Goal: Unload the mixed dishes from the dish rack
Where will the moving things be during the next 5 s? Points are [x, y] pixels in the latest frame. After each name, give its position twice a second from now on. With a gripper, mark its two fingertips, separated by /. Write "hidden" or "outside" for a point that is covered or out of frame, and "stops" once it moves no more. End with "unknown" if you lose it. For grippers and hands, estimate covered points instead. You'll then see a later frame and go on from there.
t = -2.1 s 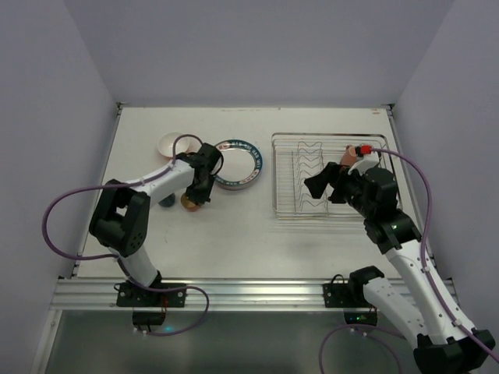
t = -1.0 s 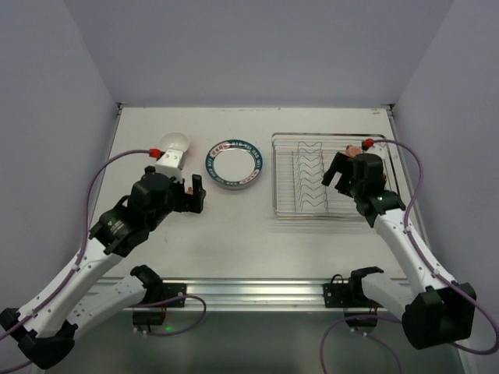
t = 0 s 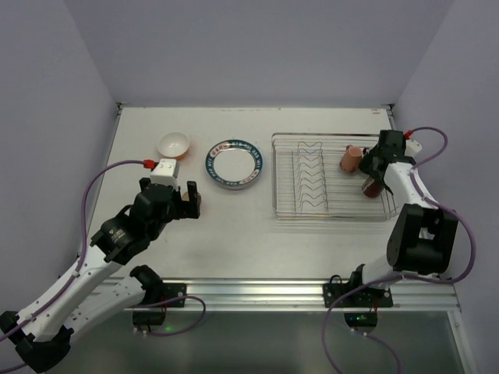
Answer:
brown striped mug: [373, 185] [371, 185] [368, 184] [338, 178] [297, 172] [290, 176] [292, 186] [272, 192] [243, 197] [221, 200] [222, 201]
robot's left gripper: [169, 195]/[199, 198] [171, 196]/[200, 199] [171, 196]/[200, 198] [175, 197]/[204, 200] [239, 186]/[253, 199] [269, 190]/[279, 209] [291, 199]/[294, 205] [293, 194]/[294, 194] [235, 199]/[235, 199] [229, 208]/[230, 209] [218, 198]/[238, 204]
robot's right gripper: [370, 170]/[390, 187] [372, 175]/[385, 185] [367, 176]/[380, 187] [353, 163]/[366, 172] [299, 169]/[302, 174] [297, 171]/[294, 178] [298, 183]/[294, 188] [302, 179]/[305, 186] [327, 164]/[350, 172] [320, 175]/[344, 180] [318, 177]/[343, 181]

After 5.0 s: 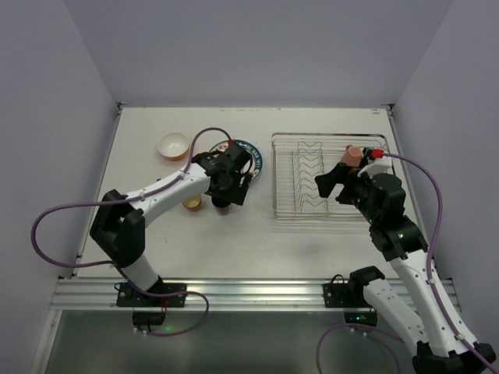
pink mug with white interior: [351, 158] [351, 158] [351, 158] [350, 159] [348, 160] [348, 158] [318, 164] [293, 185] [292, 188] [288, 191] [274, 194]
robot's left gripper: [217, 196]/[238, 202] [149, 172]/[182, 168] [133, 186]/[163, 177] [147, 184]/[176, 178] [153, 184]/[182, 180] [154, 184]/[182, 180] [187, 182]/[209, 190] [256, 195]/[264, 219] [282, 199]/[289, 224] [289, 207]/[290, 207] [276, 204]/[276, 204]
robot's right gripper: [318, 177]/[343, 181] [324, 173]/[349, 180] [344, 145]/[368, 156] [343, 145]/[366, 153] [341, 156]/[358, 162] [343, 154]/[360, 160] [319, 157]/[331, 163] [292, 185]/[291, 189] [293, 185]/[289, 191] [290, 191]/[284, 195] [282, 193]/[284, 199]

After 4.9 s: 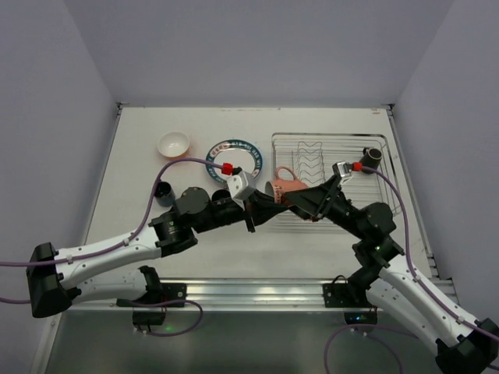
pink mug with white interior: [286, 190] [237, 207] [231, 223] [226, 235] stops
tall black mug with brown interior: [370, 160] [370, 160] [370, 160] [370, 160] [370, 160] hidden [370, 160] [370, 160] [370, 160] [369, 160] [359, 158]
robot's left gripper: [287, 205]/[287, 205] [242, 217]/[242, 217] [232, 244]/[233, 244] [231, 243]/[234, 246] [232, 211]/[253, 230] [166, 165]/[197, 167] [132, 186]/[163, 179] [146, 185]/[176, 181] [148, 184]/[178, 181] [151, 183]/[181, 181] [154, 183]/[183, 181]
robot's right gripper: [286, 193]/[280, 199] [311, 181]/[328, 186] [314, 191]/[339, 193] [315, 192]/[341, 194] [307, 191]/[334, 195] [341, 166]/[366, 179] [365, 141]/[387, 155] [363, 146]/[382, 156] [361, 153]/[380, 163] [364, 157]/[378, 164] [362, 154]/[376, 162]

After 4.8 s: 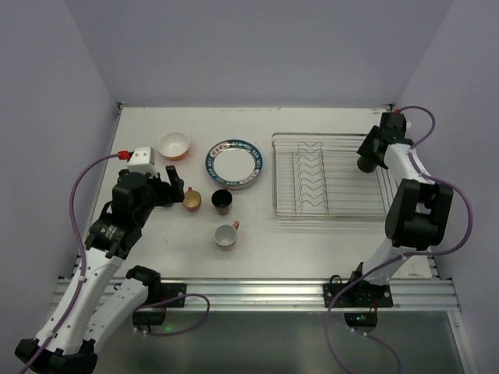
tall black mug with brown interior: [370, 158] [335, 158] [306, 179] [298, 187] [288, 186] [276, 184] [221, 192] [189, 215] [189, 233] stops
robot's left gripper: [153, 184]/[182, 182] [172, 180]/[198, 183] [259, 191]/[268, 214] [290, 191]/[296, 218] [298, 197]/[299, 202] [292, 194]/[292, 194] [210, 186]/[210, 186] [197, 222]/[197, 222] [197, 240]/[197, 240] [201, 235]/[203, 235] [190, 227]/[211, 233]
robot's right gripper: [364, 154]/[378, 162] [338, 151]/[349, 159] [300, 178]/[297, 187] [304, 184]/[295, 193] [304, 187]/[294, 196] [303, 185]/[291, 198] [316, 176]/[319, 187] [318, 183]/[328, 187] [319, 189]/[331, 188] stops

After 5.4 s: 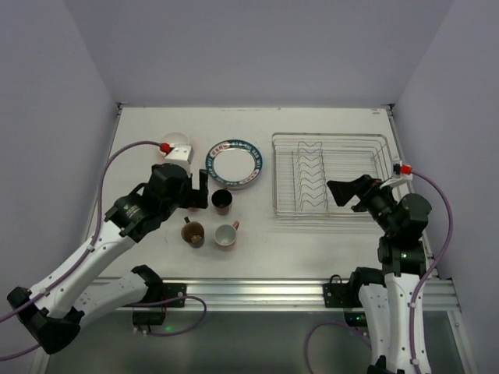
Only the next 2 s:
robot's left gripper: [177, 188]/[207, 191] [124, 176]/[154, 166] [95, 193]/[129, 183] [98, 200]/[134, 194] [100, 199]/[135, 194]
robot's right gripper: [331, 181]/[350, 183] [344, 172]/[373, 174] [363, 193]/[395, 196] [373, 206]/[407, 208] [373, 206]/[407, 208]

